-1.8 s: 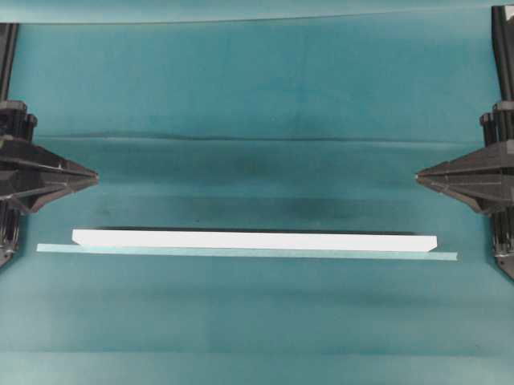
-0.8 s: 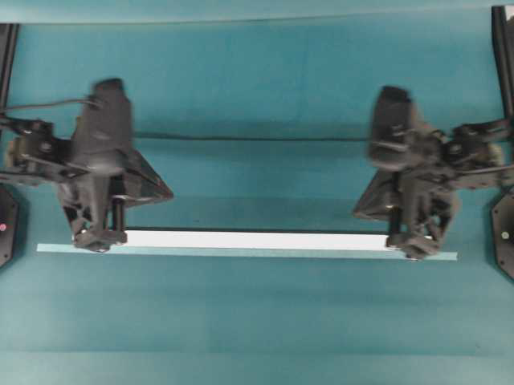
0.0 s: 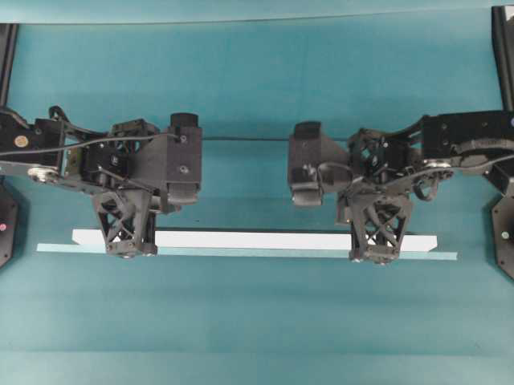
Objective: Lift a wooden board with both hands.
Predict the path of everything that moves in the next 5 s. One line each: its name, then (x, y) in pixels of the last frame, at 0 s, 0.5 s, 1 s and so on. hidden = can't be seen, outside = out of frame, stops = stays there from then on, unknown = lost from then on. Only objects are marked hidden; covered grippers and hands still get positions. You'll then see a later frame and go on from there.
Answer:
long white wooden board: (255, 241) (255, 241) (255, 241) (255, 241) (255, 241) (255, 241) (255, 240) (256, 236) (253, 224) (250, 206) (258, 191)
robot's left gripper: (172, 204) (168, 214) (174, 223) (178, 230) (174, 234) (175, 235) (176, 237) (176, 234) (169, 218) (158, 196) (155, 179)
robot's right gripper: (345, 215) (339, 220) (338, 227) (328, 235) (328, 238) (331, 239) (331, 240) (333, 235) (337, 225) (342, 208) (353, 193)

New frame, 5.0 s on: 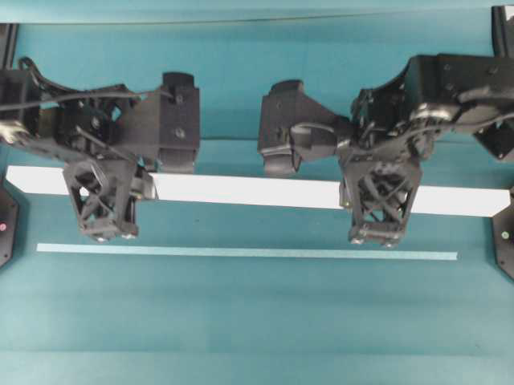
long white wooden board: (258, 191) (257, 164) (257, 167) (256, 170) (256, 174) (256, 192) (255, 208) (254, 219) (252, 228) (254, 236) (255, 238)
robot's left gripper: (155, 179) (147, 155) (149, 148) (149, 146) (155, 163) (164, 186) (174, 202) (171, 213) (173, 220) (176, 230) (179, 235)
robot's right gripper: (353, 193) (363, 162) (365, 156) (364, 156) (350, 174) (338, 193) (331, 208) (327, 220) (323, 230) (328, 239) (330, 240)

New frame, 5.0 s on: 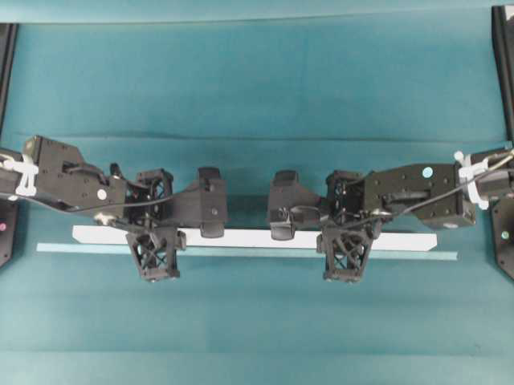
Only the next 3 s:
robot's left gripper: (179, 236) (177, 236) (178, 236) (179, 236) (181, 232) (177, 211) (141, 194)
robot's right gripper: (330, 241) (329, 241) (328, 241) (328, 242) (327, 242) (324, 212) (355, 166)

